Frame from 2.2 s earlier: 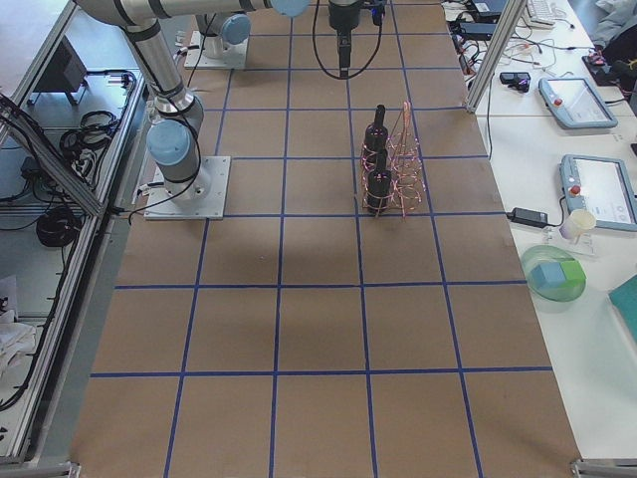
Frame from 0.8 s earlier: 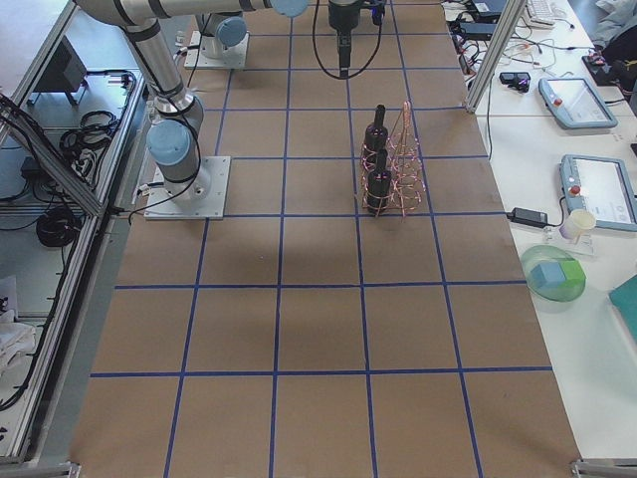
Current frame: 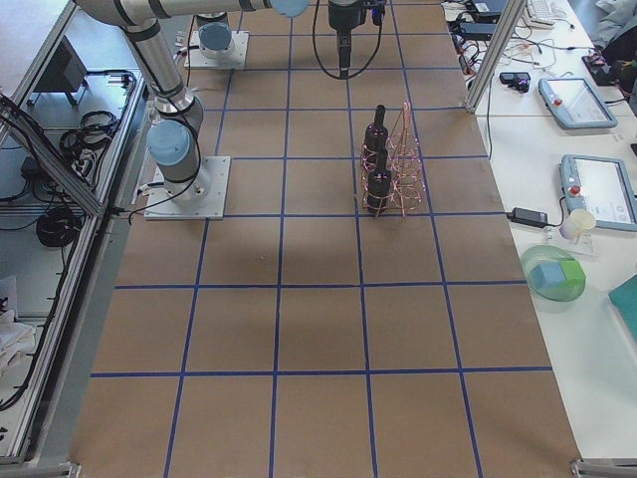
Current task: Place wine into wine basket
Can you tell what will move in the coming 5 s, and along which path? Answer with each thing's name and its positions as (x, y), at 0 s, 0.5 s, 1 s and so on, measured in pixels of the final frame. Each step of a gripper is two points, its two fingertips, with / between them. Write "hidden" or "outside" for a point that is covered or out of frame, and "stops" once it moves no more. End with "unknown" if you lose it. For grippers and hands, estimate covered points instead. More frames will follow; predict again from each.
robot's left gripper: outside outside (334, 17)/(332, 20) (325, 27)/(324, 31) (324, 32)/(322, 35) (322, 33)/(320, 37) (318, 33)/(317, 37) (316, 34)/(315, 37) stops

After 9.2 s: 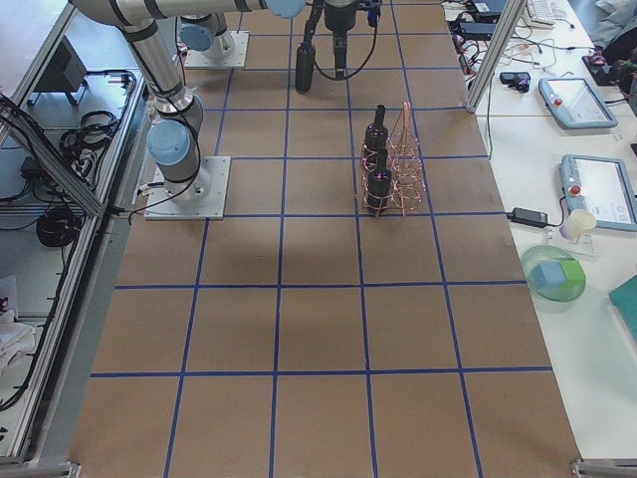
robot's left gripper: (310, 34)/(308, 39) (311, 22)/(308, 31) outside/(317, 7) outside outside outside outside outside outside outside outside
robot's right gripper: (340, 57)/(340, 77) (340, 57)/(340, 77) (340, 57)/(340, 77) (338, 54)/(338, 74) (335, 52)/(336, 72) (335, 51)/(336, 71) (335, 31)/(339, 54) (326, 18)/(326, 37) (316, 16)/(311, 32) (311, 21)/(304, 36) (311, 25)/(307, 39)

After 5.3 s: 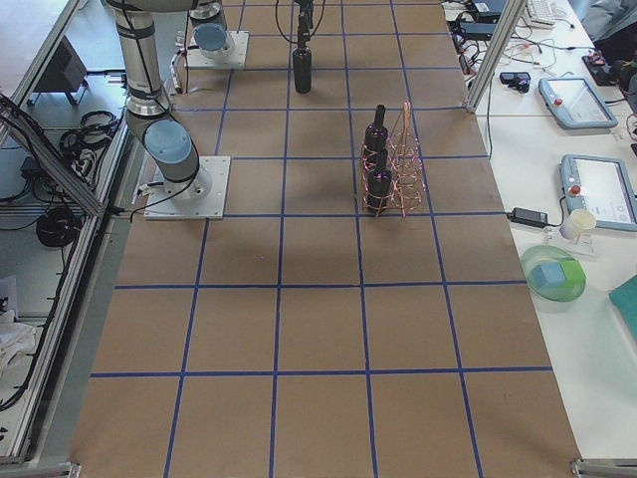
robot's right gripper: (310, 29)/(307, 42) (308, 35)/(306, 41) (306, 38)/(306, 39) (306, 36)/(306, 37) (306, 35)/(306, 36) (307, 33)/(305, 39) (305, 32)/(303, 42) (301, 35)/(299, 44) stops

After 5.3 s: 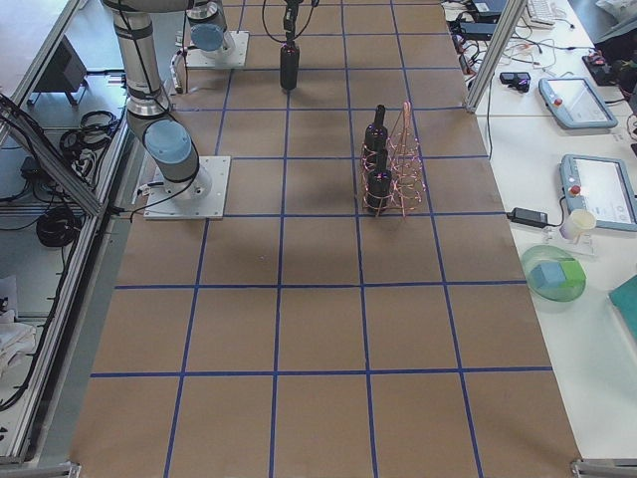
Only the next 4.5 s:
dark wine bottle: (290, 62) (294, 63) (302, 66) (318, 74) (337, 91) (356, 109) (372, 120) (388, 128) (386, 133) (384, 138)
robot's right gripper: (291, 33)/(289, 38) (290, 33)/(288, 38) (302, 34)/(301, 40) (319, 39)/(319, 45) (339, 54)/(339, 61) (356, 71)/(356, 79) (382, 80)/(383, 87) (393, 90)/(394, 97) (392, 97)/(393, 104) (389, 101)/(391, 109)

